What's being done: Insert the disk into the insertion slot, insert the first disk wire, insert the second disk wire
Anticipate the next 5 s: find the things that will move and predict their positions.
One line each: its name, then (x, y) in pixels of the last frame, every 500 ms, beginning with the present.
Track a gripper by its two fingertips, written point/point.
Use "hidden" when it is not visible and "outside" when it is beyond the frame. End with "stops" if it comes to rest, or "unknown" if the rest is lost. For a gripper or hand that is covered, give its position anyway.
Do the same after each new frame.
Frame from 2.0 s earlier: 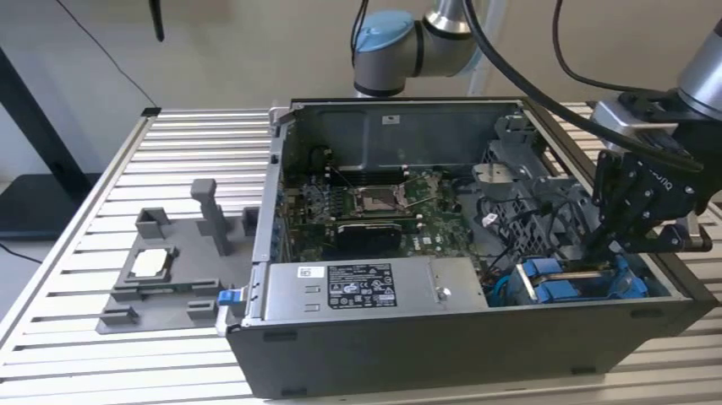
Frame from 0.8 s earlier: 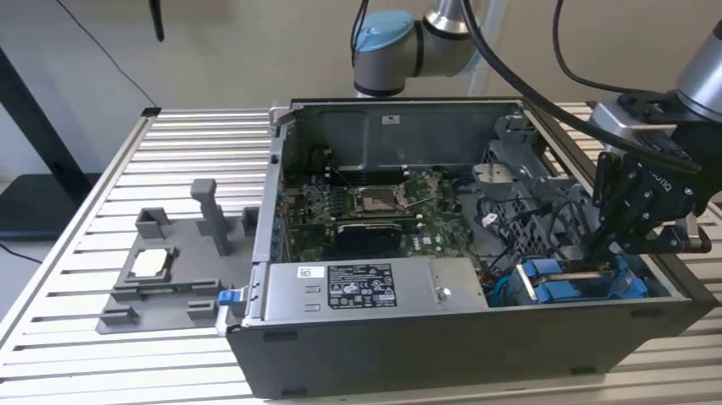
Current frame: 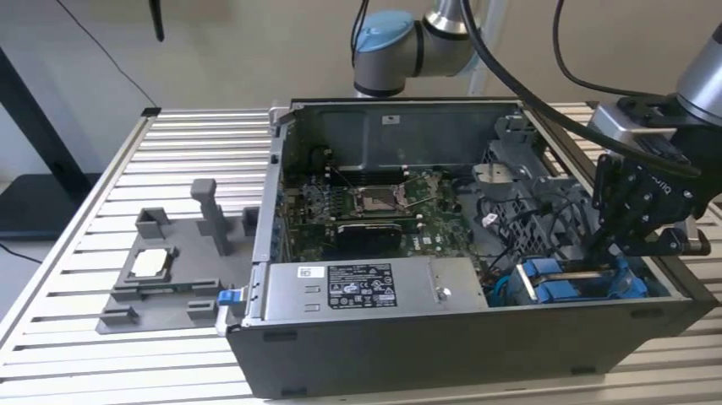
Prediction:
gripper: (592, 250)/(597, 257) (591, 252)/(595, 259) (590, 252)/(594, 259) (589, 249)/(597, 261) (593, 243)/(601, 256) (597, 238)/(605, 250) (601, 231)/(610, 243) (606, 225)/(614, 237) (608, 221)/(617, 233) stops

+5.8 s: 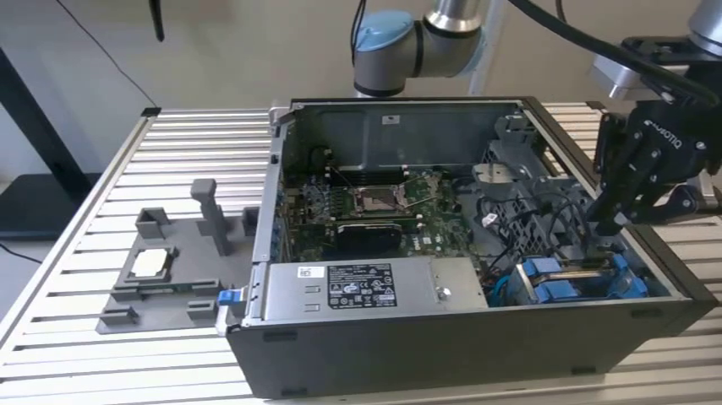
gripper: (595, 218)/(603, 230) (585, 213)/(593, 225) (577, 209)/(585, 220) (571, 204)/(579, 215) (566, 201)/(573, 212) (561, 198)/(568, 210) (554, 195)/(560, 206) (546, 193)/(552, 204) (539, 193)/(545, 203) stops

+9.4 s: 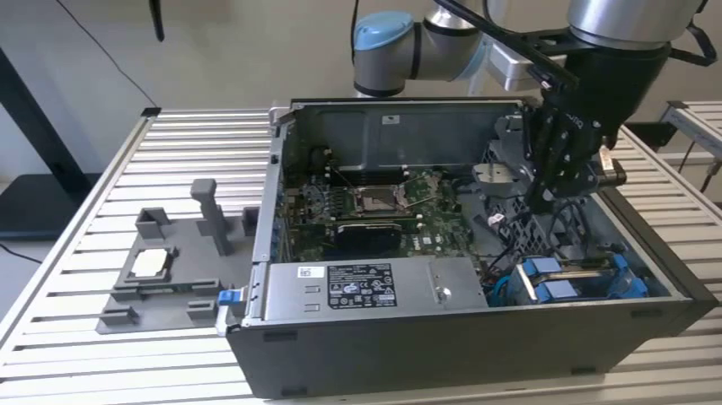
black disk power cable connector: (535, 210) (536, 212) (539, 217) (543, 225) (547, 234) (548, 239) (550, 242) stops
gripper: (535, 203)/(538, 207) (537, 206)/(539, 209) (539, 210)/(542, 214) (544, 218)/(547, 222) (549, 228)/(552, 232) (551, 233)/(554, 237) (550, 235)/(553, 239) (553, 237)/(556, 241) stops

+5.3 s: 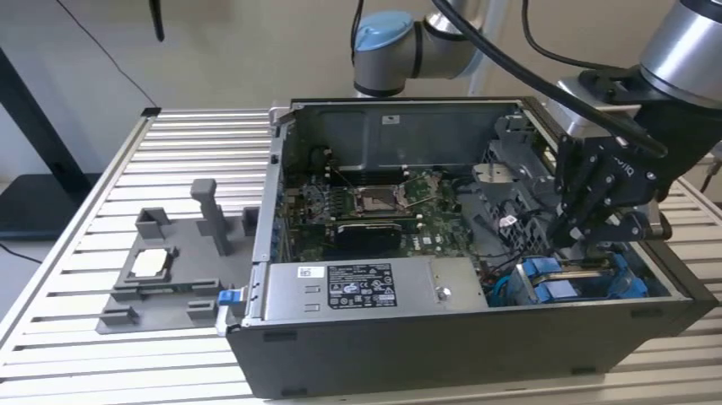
black disk power cable connector: (555, 244) (556, 244) (557, 245) (558, 246) (562, 247) (566, 250) (567, 253) stops
gripper: (557, 235)/(560, 240) (558, 236)/(561, 240) (559, 238)/(562, 242) (560, 239)/(563, 243) (564, 240)/(566, 245) (572, 243)/(575, 248) stops

